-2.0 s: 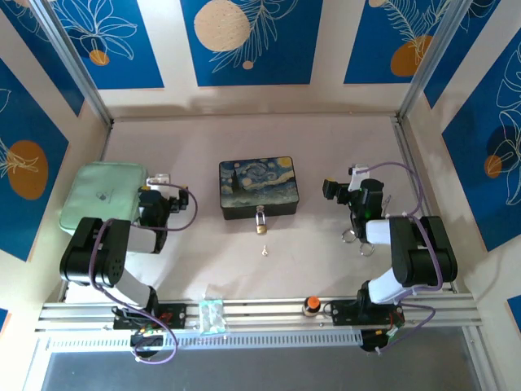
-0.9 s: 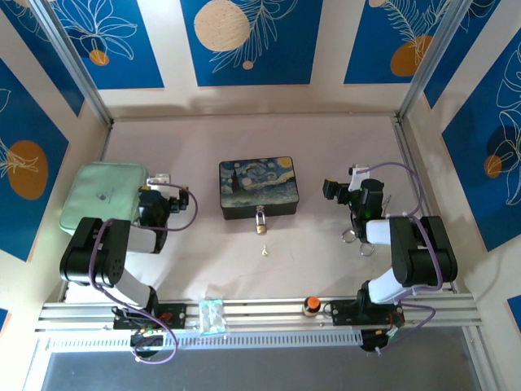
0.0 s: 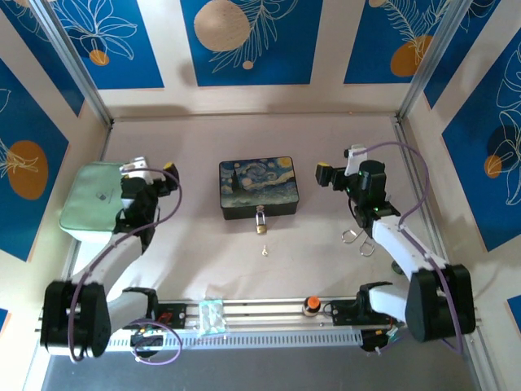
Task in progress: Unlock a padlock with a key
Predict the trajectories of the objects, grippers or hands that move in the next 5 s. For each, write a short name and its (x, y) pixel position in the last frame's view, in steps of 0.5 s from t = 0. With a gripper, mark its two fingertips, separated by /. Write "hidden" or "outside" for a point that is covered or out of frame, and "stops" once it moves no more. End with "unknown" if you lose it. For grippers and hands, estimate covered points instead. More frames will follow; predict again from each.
small metal key: (265, 251) (265, 251) (265, 251) hidden hidden hidden hidden (274, 245) (269, 234) (266, 233) (265, 231)
left gripper: (172, 163)/(168, 163) (194, 183)/(191, 182) (237, 223)/(219, 219) (245, 232)/(227, 227) (240, 231)/(223, 226) (238, 231)/(221, 227) (241, 232)/(224, 228) (251, 232)/(233, 228) (262, 229)/(245, 225) (266, 229)/(253, 226) (264, 229)/(259, 226)
right gripper: (318, 165)/(321, 163) (300, 202)/(304, 197) (267, 246)/(277, 238) (256, 255)/(266, 248) (260, 255)/(268, 250) (263, 254)/(267, 252) (270, 255)/(272, 252) (276, 247)/(277, 245) (271, 236)/(272, 233) (267, 234)/(267, 231) (266, 232)/(267, 229)

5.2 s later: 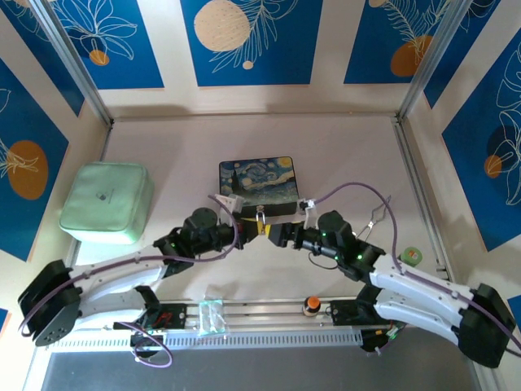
small metal key: (265, 231) (268, 231) (275, 217) (277, 212) (277, 211) (275, 211) (277, 213) (285, 217) (292, 225) (297, 233) (287, 233)
left gripper: (264, 229)/(262, 226) (270, 228)/(268, 224) (274, 214)/(273, 211) (277, 209)/(275, 206) (277, 208)/(276, 205) (274, 209)/(272, 203) (267, 210)/(257, 202) (263, 213)/(247, 208) (266, 220)/(251, 218) (268, 227)/(254, 227) (268, 226)/(257, 227)
right gripper: (265, 231)/(266, 227) (275, 236)/(282, 222) (278, 228)/(280, 218) (277, 220)/(279, 211) (275, 214)/(277, 209) (274, 213)/(277, 210) (279, 215)/(281, 213) (287, 220)/(289, 218) (293, 228)/(295, 226) (298, 235)/(300, 233) (288, 236)/(290, 233)

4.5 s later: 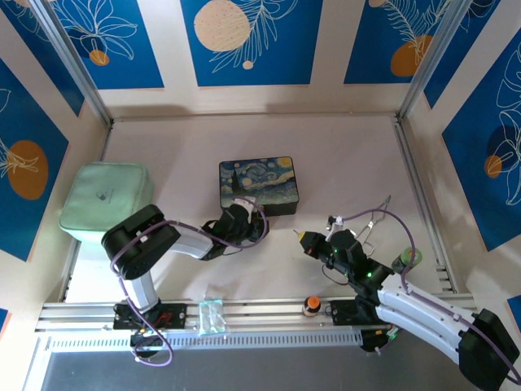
small metal key: (298, 233) (288, 233) (278, 233) (272, 231) (271, 227) stops
left gripper: (268, 227)/(254, 227) (268, 226)/(257, 227) (268, 224)/(260, 227) (268, 221)/(262, 224) (268, 216)/(263, 220) stops
right gripper: (299, 235)/(300, 233) (289, 236)/(291, 233) (279, 236)/(281, 234) (273, 235)/(275, 232) (272, 231)/(274, 229) (272, 229)/(275, 226) stops

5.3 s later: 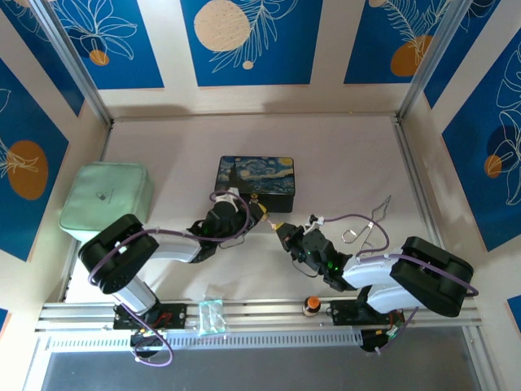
Starry Night tin box: (256, 184) (255, 184) (255, 184) (257, 186) (259, 187) (260, 188) (260, 189) (264, 192) (267, 194) stops
brass padlock: (261, 212) (261, 212) (262, 213) (264, 214) (265, 215) (266, 218) (265, 222) (267, 224) (269, 226) stops
small metal key: (273, 225) (273, 225) (272, 225) (274, 224) (274, 224) (274, 227) (274, 232) (275, 233) (276, 234) (276, 235) (274, 238)
left gripper: (267, 213)/(263, 218) (267, 213)/(263, 218) (268, 214)/(263, 219) (270, 215)/(265, 221) (271, 216)/(266, 222) (272, 219)/(267, 225) (271, 223)/(266, 228) (273, 225)/(267, 230) (274, 227)/(269, 232) stops
right gripper: (274, 228)/(277, 226) (274, 229)/(277, 226) (275, 228)/(277, 225) (276, 227)/(278, 224) (276, 227)/(278, 224) (274, 229)/(277, 227) (274, 234)/(276, 232) (275, 235)/(277, 233) (276, 235)/(278, 233) (276, 236)/(278, 233) (274, 239)/(276, 237)

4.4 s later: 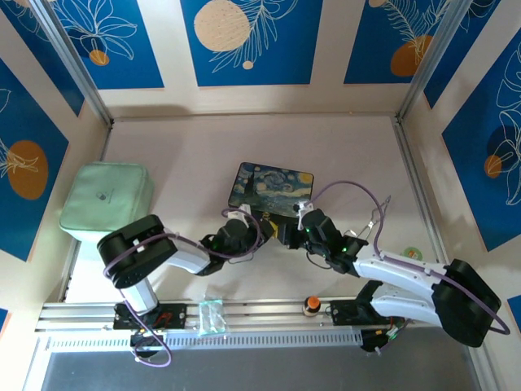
Starry Night tin box: (270, 195) (270, 197) (269, 198) (269, 197) (269, 198) (269, 199) (267, 200) (264, 200) (262, 199) stops
brass padlock: (270, 227) (269, 229) (268, 230) (268, 228) (270, 229) (270, 231) (267, 235) (263, 238) hidden hidden hidden
small metal key: (276, 235) (275, 238) (273, 241) (275, 239) (276, 237) (275, 238) (273, 242) (268, 248) hidden hidden hidden
left gripper: (276, 228)/(270, 233) (274, 229)/(269, 234) (272, 230)/(267, 235) (273, 228)/(268, 233) (276, 229)/(270, 234) (275, 230)/(270, 235) (273, 235)/(267, 240) (268, 241)/(263, 245) (260, 243)/(254, 247) stops

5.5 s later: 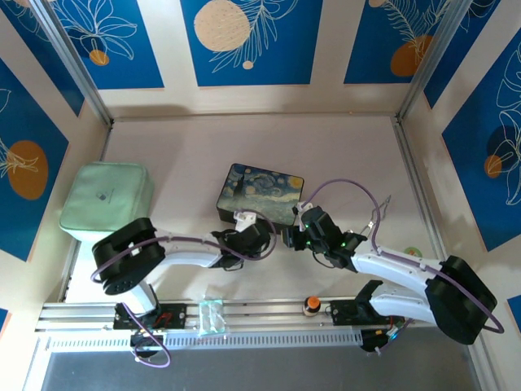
Starry Night tin box: (260, 199) (259, 200) (254, 201) (249, 201) stops
left gripper: (268, 240)/(264, 244) (286, 243)/(282, 247) (299, 245)/(294, 249) (301, 248)/(293, 246) (304, 258)/(293, 248) (297, 253)/(287, 240) (246, 237)/(231, 231) (240, 231)/(226, 225) (235, 225)/(221, 220) (233, 222)/(219, 216) (233, 220)/(220, 214)
right gripper: (282, 238)/(289, 230) (293, 232)/(301, 224) (301, 228)/(309, 220) (302, 227)/(310, 220) (304, 226)/(312, 218) (305, 224)/(313, 217) (274, 243)/(283, 235) (262, 243)/(271, 236) (250, 243)/(260, 237) (246, 243)/(254, 238) (248, 243)/(253, 238)

